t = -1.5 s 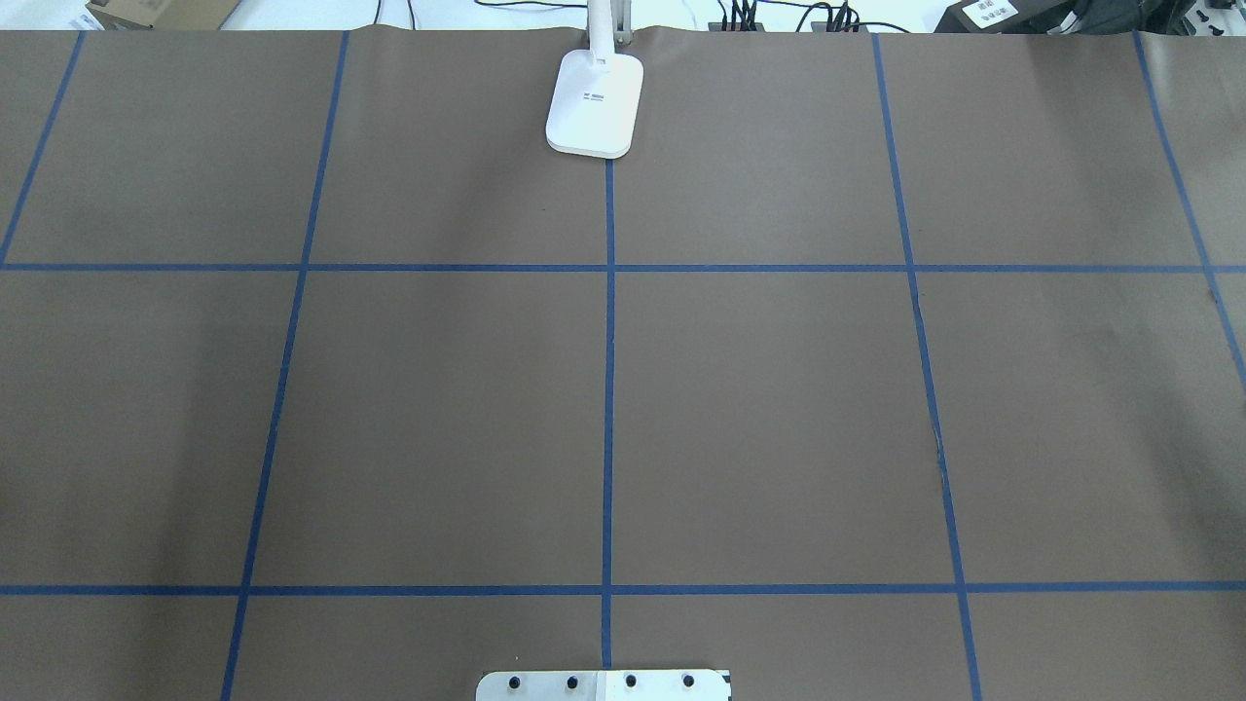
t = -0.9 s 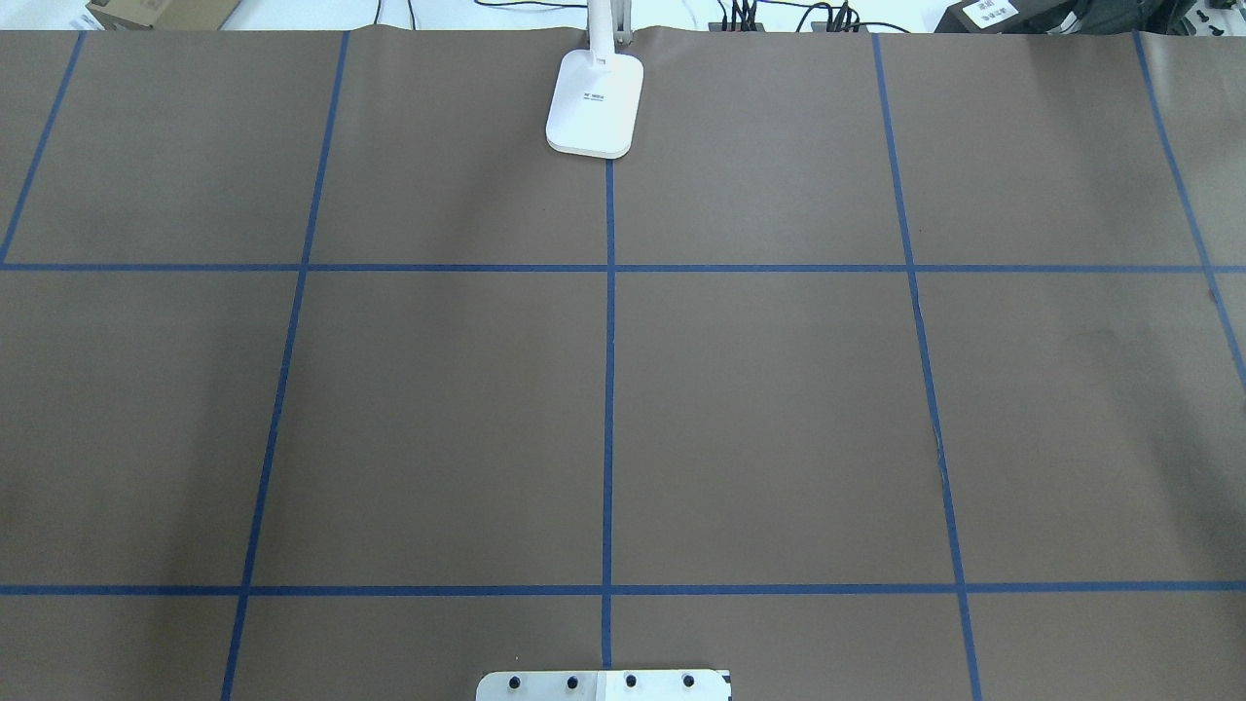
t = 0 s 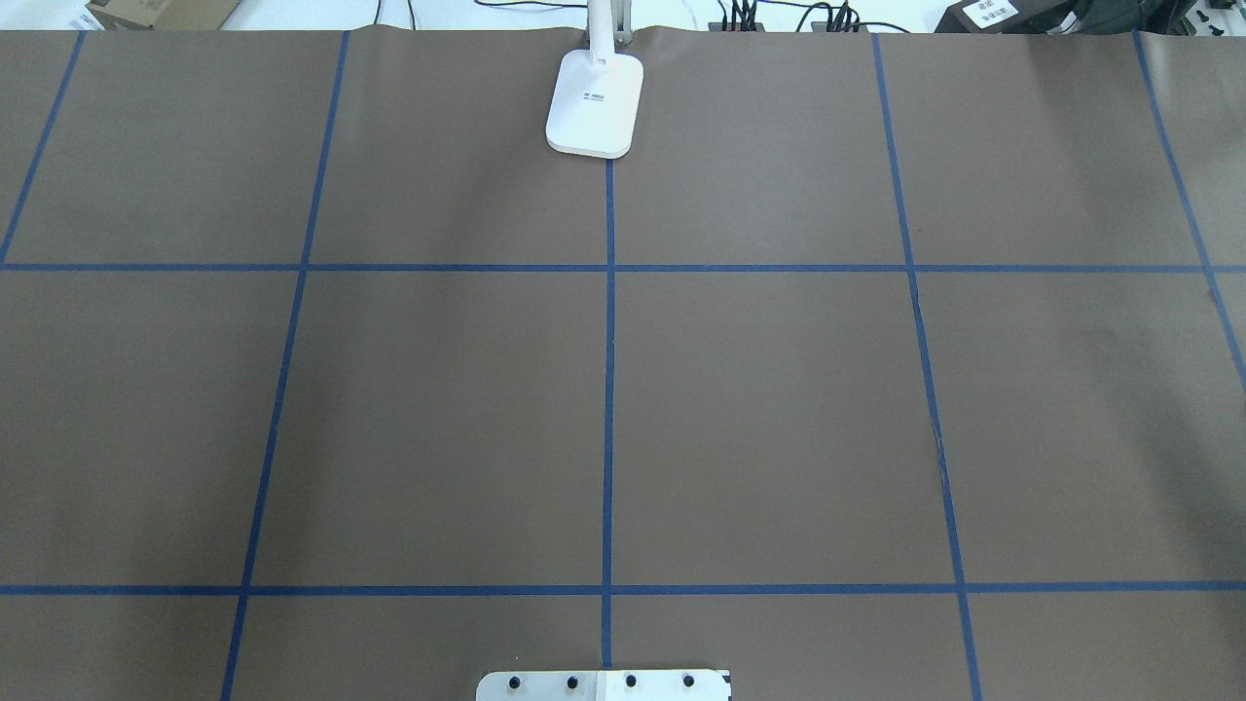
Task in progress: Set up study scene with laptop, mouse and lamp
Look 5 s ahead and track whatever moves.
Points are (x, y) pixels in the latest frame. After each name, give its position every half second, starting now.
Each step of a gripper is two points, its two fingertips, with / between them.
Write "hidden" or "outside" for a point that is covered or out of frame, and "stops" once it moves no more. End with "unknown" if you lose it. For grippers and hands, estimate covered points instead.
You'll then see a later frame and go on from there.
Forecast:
robot's right gripper: outside outside (1231, 314)/outside (1227, 309)/outside (1222, 307)/outside (1226, 318)/outside stops

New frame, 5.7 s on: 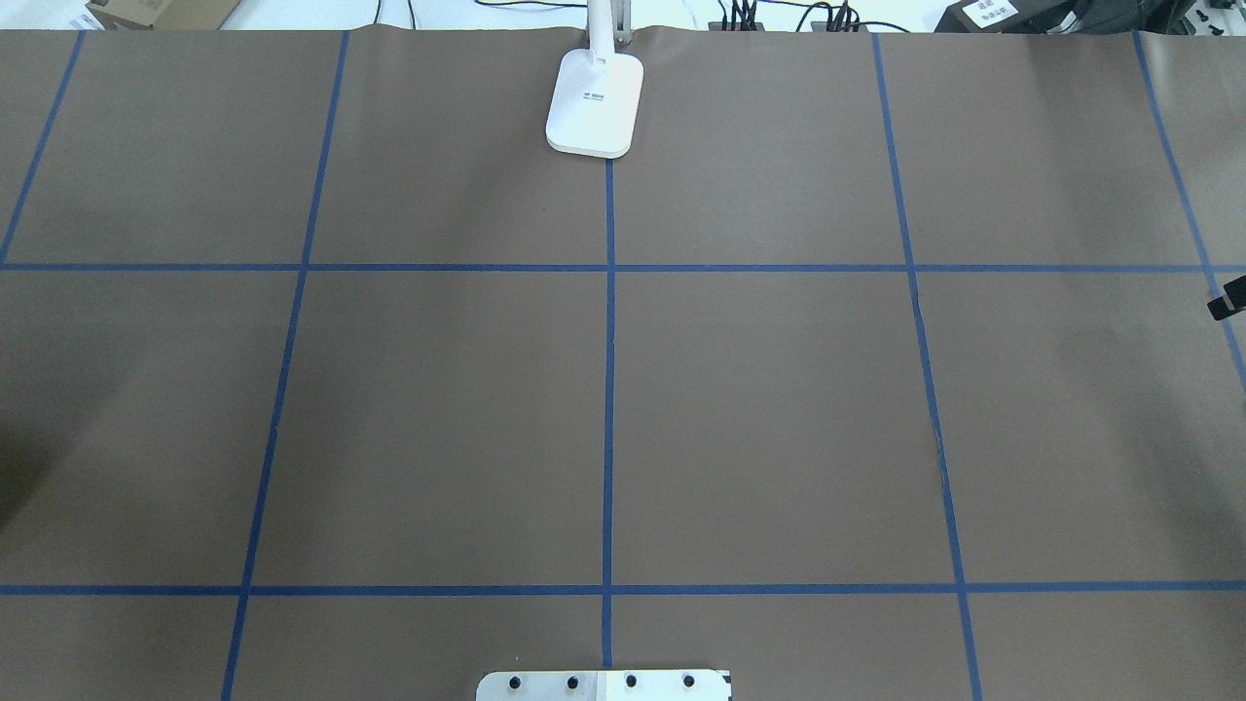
grey open laptop: hidden (54, 298) (353, 290) (456, 296) (560, 283) (556, 274) (549, 267) (544, 262) (539, 257) stops
robot's left gripper: outside outside (309, 163)/(311, 159) (504, 179)/(505, 175) (543, 161)/(543, 157) (541, 153)/(541, 149) (532, 146)/(532, 142) (523, 140)/(524, 136) (523, 137)/(523, 133) (522, 145)/(524, 125) (470, 192)/(479, 124)

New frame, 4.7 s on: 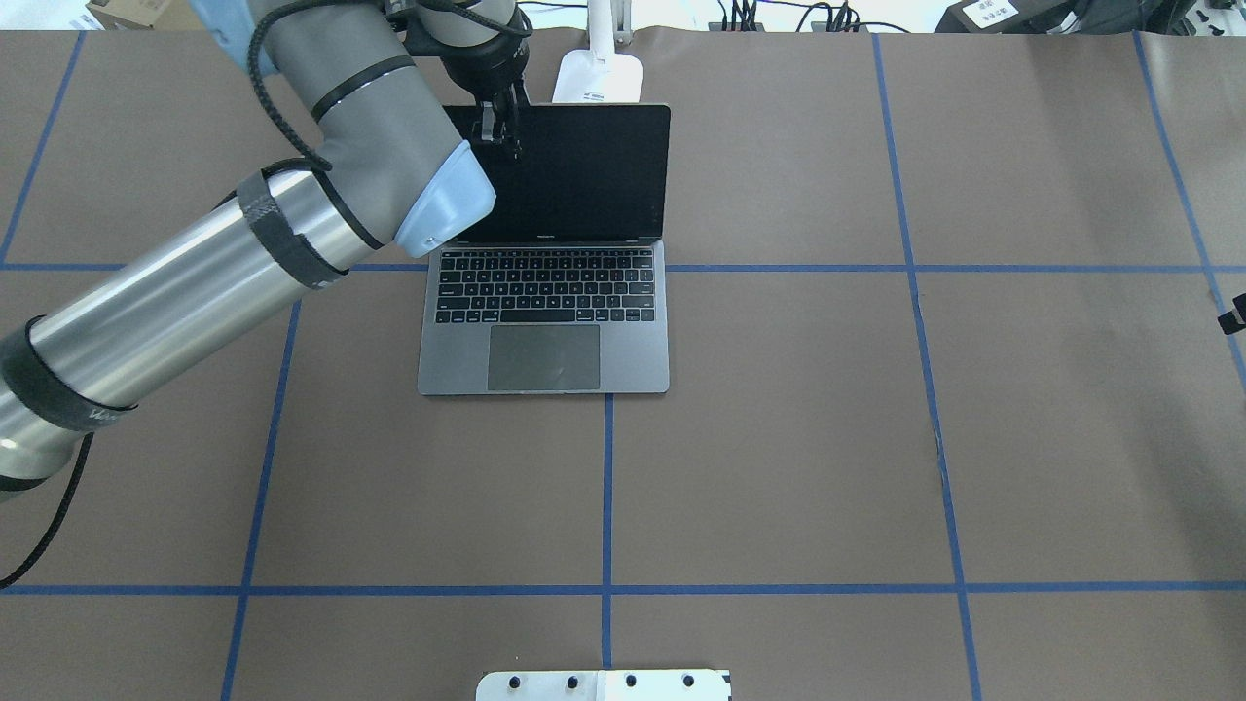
robot's left gripper: (512, 161)/(517, 112) (412, 229)/(433, 146) (255, 316)/(322, 242) (134, 360)/(229, 316) (51, 367)/(157, 345) (36, 359)/(143, 343) (39, 354)/(146, 339) (42, 354)/(148, 338) stops
robot's right gripper: (1231, 329)/outside (1229, 325)/outside outside outside outside outside outside outside outside outside outside

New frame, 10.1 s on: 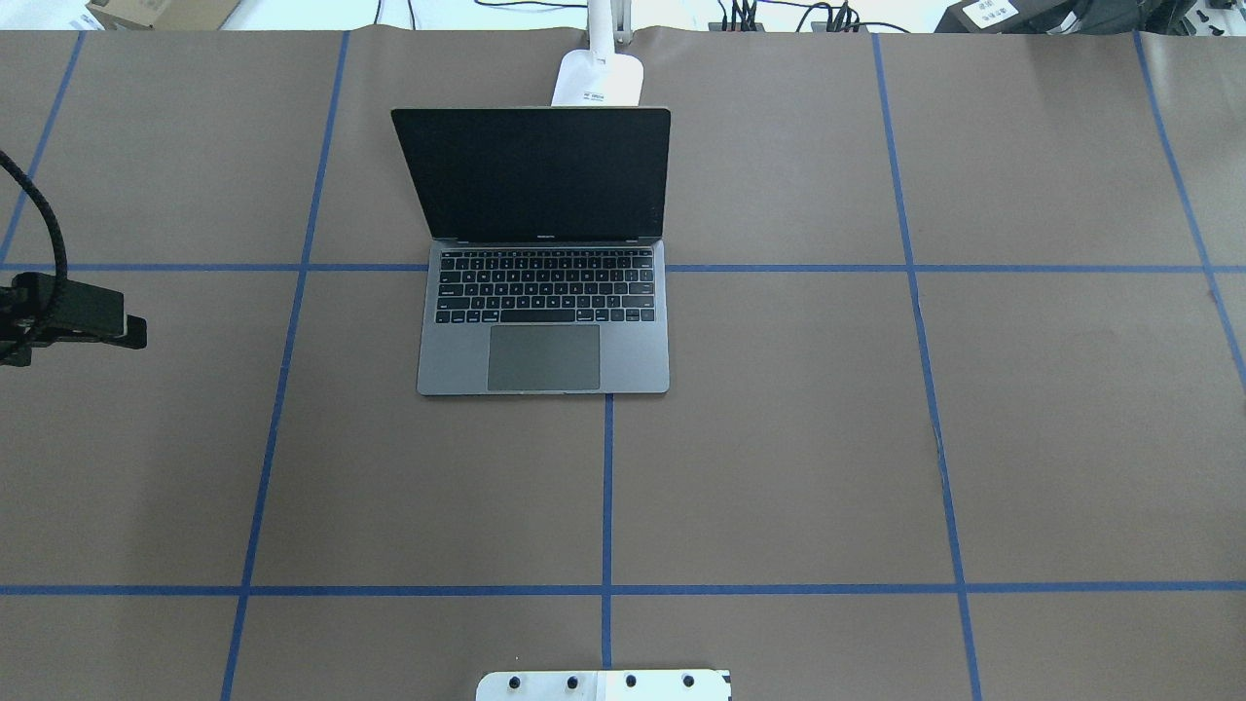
black mouse pad: hidden hidden hidden hidden hidden (1066, 310) (971, 288) (900, 280) (863, 279) (837, 280) (823, 313)
robot's right gripper: outside outside outside outside (1198, 325)/(1198, 325) (1046, 254)/(1046, 254) (932, 230)/(932, 230) (850, 227)/(851, 227) (803, 228)/(803, 228) (781, 229)/(785, 230) (757, 214)/(776, 220)

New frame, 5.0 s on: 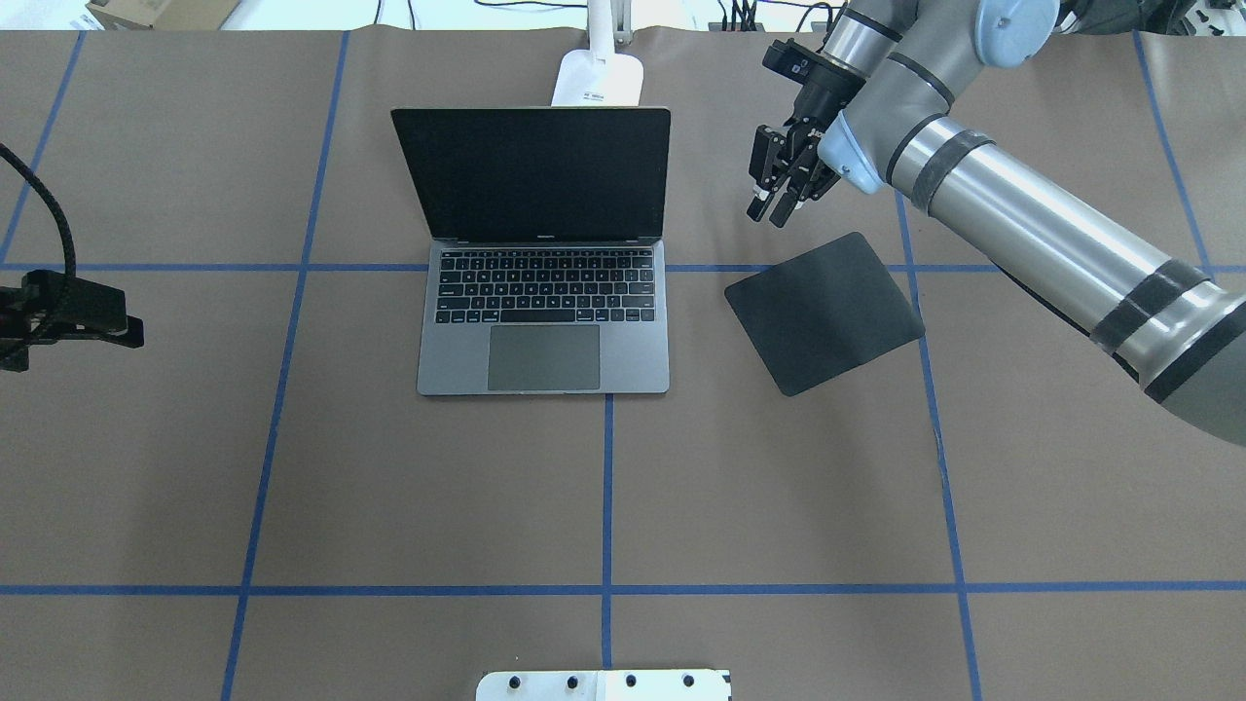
robot's left gripper: (27, 356)/(135, 335) (20, 360)/(129, 338) (2, 376)/(112, 354) outside/(86, 396) outside/(61, 452) outside outside outside outside outside outside
robot's right gripper: (757, 214)/(777, 220) (766, 176)/(789, 185) (851, 189)/(879, 199) (968, 225)/(999, 227) (1072, 244)/(1114, 239) (1100, 245)/(1149, 236) (1094, 238)/(1150, 227) (1091, 238)/(1157, 224) (1091, 238)/(1158, 223) (1090, 238)/(1155, 222) (1082, 242)/(1148, 226)

